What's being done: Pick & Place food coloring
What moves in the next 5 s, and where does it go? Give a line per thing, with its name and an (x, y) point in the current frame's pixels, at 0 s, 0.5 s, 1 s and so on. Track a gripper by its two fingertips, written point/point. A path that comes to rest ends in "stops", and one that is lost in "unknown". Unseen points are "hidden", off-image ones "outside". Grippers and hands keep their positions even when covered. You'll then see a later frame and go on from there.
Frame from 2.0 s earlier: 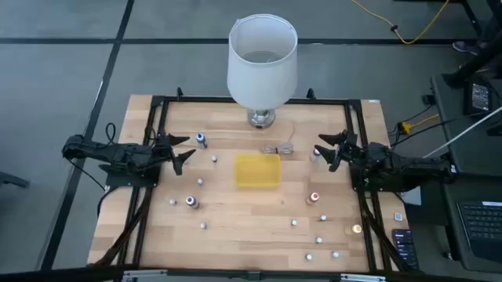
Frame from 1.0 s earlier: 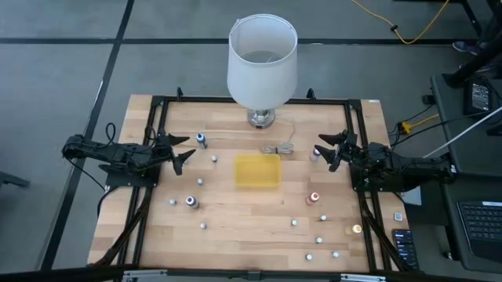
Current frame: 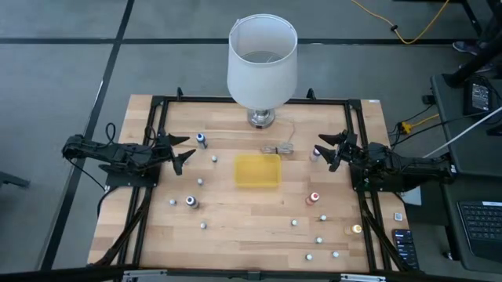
robot's left gripper: (190, 138)/(196, 149) (190, 138)/(196, 149) (190, 138)/(196, 149) (190, 137)/(196, 148) (188, 135)/(195, 146) (190, 136)/(195, 146) (182, 122)/(189, 131) (179, 110)/(190, 117) (190, 114)/(203, 118) (179, 132)/(193, 137) (178, 142)/(190, 150)

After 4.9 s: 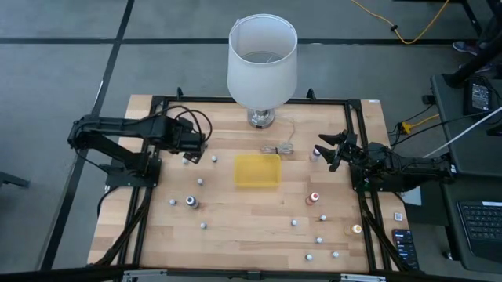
robot's left gripper: (177, 141)/(190, 148) (175, 145)/(186, 153) (175, 151)/(186, 160) (178, 155)/(188, 163) (180, 156)/(190, 164) (185, 157)/(191, 163) (187, 159)/(189, 161) (192, 159)/(193, 161) (189, 150)/(191, 152) (199, 149)/(201, 151) (231, 154)/(232, 156)

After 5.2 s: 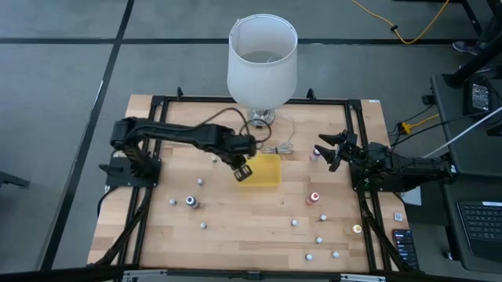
robot's left gripper: (241, 160)/(242, 162) (246, 174)/(247, 176) (243, 176)/(244, 178) (242, 175)/(244, 181) (242, 168)/(247, 179) (227, 161)/(233, 172) (212, 154)/(218, 164) (213, 153)/(219, 163) (213, 153)/(218, 163) (214, 155)/(218, 161) (217, 156)/(218, 157)

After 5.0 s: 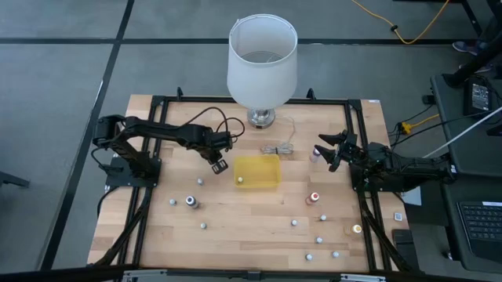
robot's left gripper: (217, 156)/(218, 157) (227, 154)/(228, 156) (245, 160)/(245, 162) (249, 162)/(249, 164) (248, 171)/(249, 173) (250, 176)/(250, 178) (250, 178)/(251, 181) (247, 173)/(250, 181) (234, 159)/(241, 171) (214, 150)/(225, 160) (196, 160)/(208, 165)

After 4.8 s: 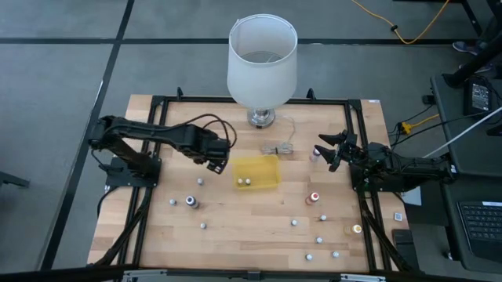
robot's left gripper: (200, 155)/(212, 162) (195, 166)/(208, 171) (196, 175)/(208, 179) (198, 179)/(210, 184) (197, 180)/(206, 184) (200, 181)/(204, 183) (210, 177)/(213, 178) (228, 167)/(230, 168) (248, 166)/(249, 168) (252, 175)/(253, 178) (253, 179)/(253, 182)

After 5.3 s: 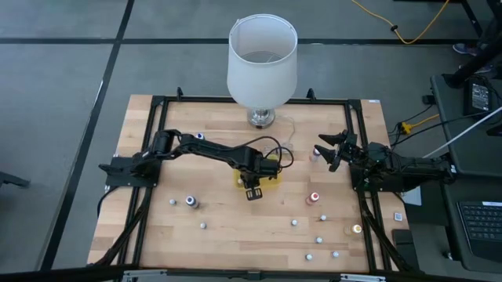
robot's left gripper: (252, 180)/(253, 183) (251, 177)/(253, 183) (252, 170)/(255, 179) (243, 161)/(246, 175) (217, 167)/(218, 181) (187, 175)/(187, 188) (176, 184)/(174, 198) (174, 189)/(173, 203) stops

